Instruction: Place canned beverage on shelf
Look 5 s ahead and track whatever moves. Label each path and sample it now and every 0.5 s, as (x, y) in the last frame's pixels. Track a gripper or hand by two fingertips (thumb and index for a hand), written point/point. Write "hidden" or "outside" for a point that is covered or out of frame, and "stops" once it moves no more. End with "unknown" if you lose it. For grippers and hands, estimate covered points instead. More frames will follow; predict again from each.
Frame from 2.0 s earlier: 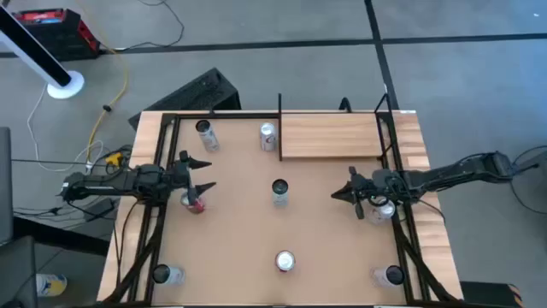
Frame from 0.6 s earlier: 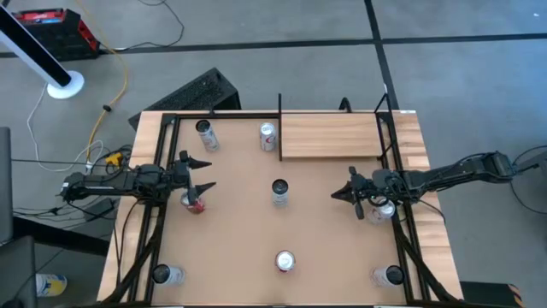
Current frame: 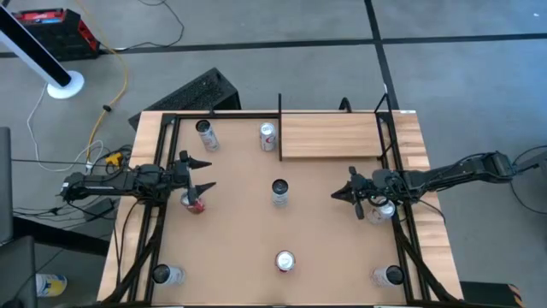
robot's right gripper: (331, 197)/(331, 196) (331, 197)/(331, 196) (331, 197)/(331, 196) (330, 194)/(330, 193) (328, 181)/(328, 180) (298, 206)/(298, 204) (275, 198)/(274, 184) (280, 204)/(278, 183) (281, 198)/(277, 177) (278, 191)/(276, 171) (279, 200)/(276, 181)

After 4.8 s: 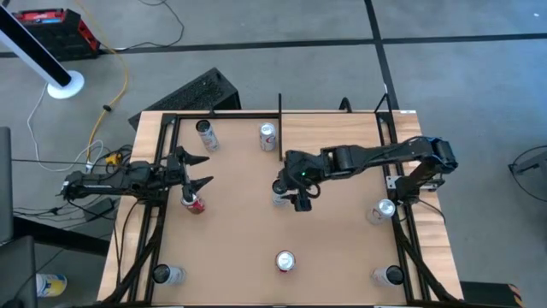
silver can with black top: (280, 192) (280, 192) (280, 192) (280, 192) (280, 192) (283, 172) (288, 144) (294, 116) (298, 109) stops
operator's hand: outside outside outside outside outside outside outside (330, 299)/(339, 289) (330, 290)/(342, 280) (329, 287)/(340, 276) (328, 286)/(339, 273)
robot's right gripper: (281, 198)/(278, 179) (277, 196)/(274, 178) (280, 195)/(277, 176) (280, 196)/(278, 177) (281, 196)/(279, 180) (288, 177)/(287, 161) (296, 138)/(299, 123) (294, 113)/(297, 100) (296, 106)/(299, 94) stops

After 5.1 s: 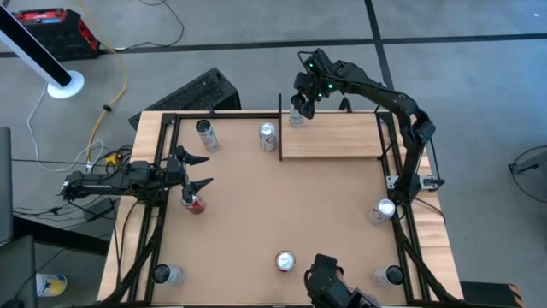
silver can with black top: (207, 136) (207, 136) (207, 136) (207, 136) (207, 136) (207, 136) (207, 136) (207, 136) (207, 137) (209, 143) (225, 160)
robot's left gripper: (209, 159)/(213, 178) (209, 159)/(213, 178) (210, 160)/(213, 179) (211, 164)/(214, 183) (211, 167)/(214, 184) (195, 140)/(205, 155) (189, 110)/(205, 119) (197, 114)/(212, 123) (196, 120)/(210, 130) (199, 125)/(210, 133) (210, 136)/(218, 144)
robot's right gripper: (294, 108)/(298, 94) (292, 105)/(296, 89) (267, 188)/(257, 167) (227, 253)/(211, 232) (202, 259)/(187, 240) (230, 219)/(220, 195) (271, 196)/(265, 172) (273, 191)/(268, 167) (272, 189)/(268, 165) (272, 189)/(268, 165) (284, 189)/(280, 166)

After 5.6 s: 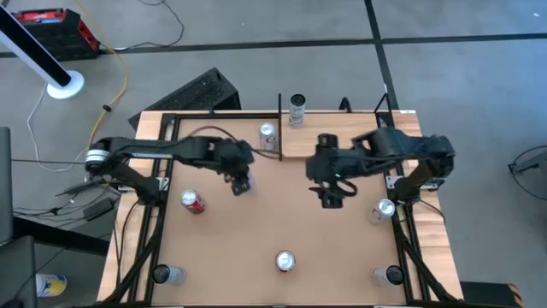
silver can with black top: (244, 180) (260, 183) (267, 184) (267, 184) (268, 184) (268, 184) (268, 184) (268, 184) (269, 187) (269, 198) (271, 209)
robot's left gripper: (245, 165)/(250, 177) (268, 170)/(271, 184) (268, 171)/(272, 187) (261, 152)/(264, 170) (221, 144)/(225, 161) (204, 138)/(209, 156) (186, 108)/(196, 124) (181, 106)/(192, 122) (175, 106)/(187, 122) (169, 106)/(183, 121) (166, 106)/(180, 121)
robot's right gripper: (311, 189)/(310, 164) (326, 201)/(328, 177) (315, 206)/(318, 183) (300, 196)/(306, 175) (266, 191)/(277, 173) (260, 176)/(274, 162) (260, 181)/(273, 167) (260, 179)/(273, 165) (260, 179)/(269, 167) (261, 207)/(258, 191) (268, 215)/(261, 200)

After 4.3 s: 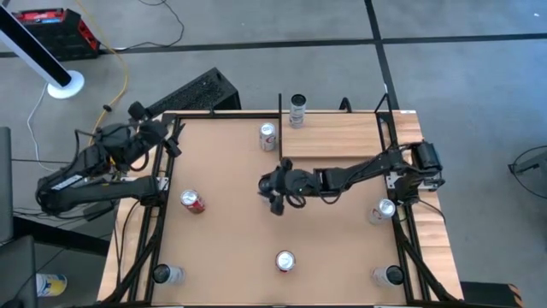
silver can with black top: (268, 191) (271, 210) stops
robot's right gripper: (258, 193)/(262, 177) (268, 215)/(260, 201) (270, 216)/(262, 201) (268, 216)/(260, 196) (261, 205)/(261, 183) (264, 200)/(273, 180) (262, 206)/(272, 186) (262, 205)/(272, 186) (263, 202)/(273, 182) (262, 208)/(272, 188) (263, 208)/(272, 188)

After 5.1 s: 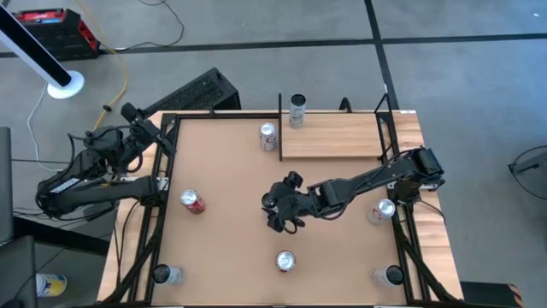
silver can with black top: (270, 206) (270, 207) (270, 207) (277, 195) (295, 164) (313, 133) (321, 121) (322, 126) stops
robot's right gripper: (262, 209)/(271, 189) (263, 211)/(272, 191) (262, 211)/(270, 192) (272, 206)/(276, 191) (302, 161)/(305, 145) (314, 119)/(318, 106) (318, 119)/(321, 107) (317, 121)/(322, 107) (316, 116)/(320, 102) (319, 162)/(319, 156) (324, 151)/(324, 151)

